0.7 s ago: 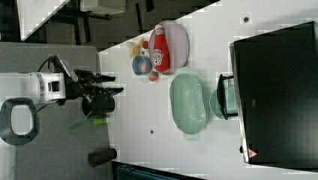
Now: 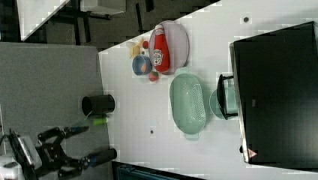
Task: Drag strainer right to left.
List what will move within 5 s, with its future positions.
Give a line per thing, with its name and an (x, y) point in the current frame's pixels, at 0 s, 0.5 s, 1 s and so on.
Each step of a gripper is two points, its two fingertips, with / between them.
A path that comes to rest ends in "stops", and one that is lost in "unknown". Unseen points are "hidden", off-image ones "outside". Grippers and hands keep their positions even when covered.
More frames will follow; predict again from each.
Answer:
green oval strainer: (188, 104) (188, 104) (188, 104) (186, 105) (183, 107) (179, 107) (174, 106) (165, 107) (156, 109) (147, 109) (141, 108)
black robot gripper: (89, 128)/(97, 158) (126, 113)/(132, 140) (162, 99)/(168, 121) (177, 95)/(183, 116) (176, 98)/(184, 120) (173, 98)/(180, 119) (171, 98)/(174, 118) (164, 100)/(166, 118) (155, 102)/(157, 118) (147, 102)/(149, 119) (141, 101)/(143, 118)

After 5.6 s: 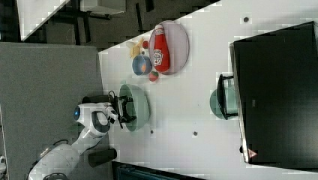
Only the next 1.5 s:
black robot gripper: (133, 100)/(137, 117) (127, 101)/(131, 118) (122, 102)/(126, 118) (117, 102)/(121, 118)

